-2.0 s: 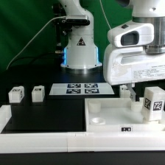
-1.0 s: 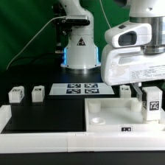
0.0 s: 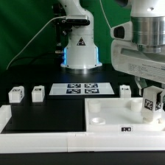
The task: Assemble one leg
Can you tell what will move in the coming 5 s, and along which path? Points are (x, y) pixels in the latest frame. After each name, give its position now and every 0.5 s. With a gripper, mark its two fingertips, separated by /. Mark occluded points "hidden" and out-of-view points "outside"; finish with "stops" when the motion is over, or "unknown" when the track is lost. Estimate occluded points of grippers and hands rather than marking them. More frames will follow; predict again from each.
gripper: (147, 96)/(159, 100) (150, 96)/(158, 101) (145, 93)/outside (139, 95)/outside (137, 99)/outside (139, 101)/(161, 96) (144, 100)/(157, 97) (144, 99)/(158, 98) (145, 97)/(159, 100) (147, 96)/(158, 101) (145, 94)/(161, 103)

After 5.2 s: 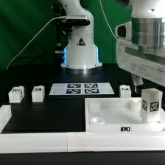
gripper: (142, 94)/(164, 104) (137, 97)/outside (135, 100)/outside (134, 102)/(163, 97) (134, 101)/(163, 97) (141, 98)/outside (150, 96)/(162, 100) (153, 96)/(160, 101) (152, 92)/outside (143, 95)/outside (141, 98)/outside

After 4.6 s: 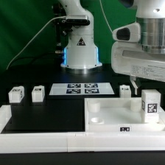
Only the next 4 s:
white square tabletop: (124, 115) (124, 115) (124, 115) (125, 115) (124, 114) (124, 113) (124, 112) (124, 113) (124, 116)
gripper: (142, 95)/outside (141, 98)/outside (140, 101)/outside (146, 100)/(159, 98) (146, 99)/(160, 98) (146, 97)/(160, 100) (151, 96)/(159, 101) (153, 96)/(158, 101) (148, 93)/(163, 105)

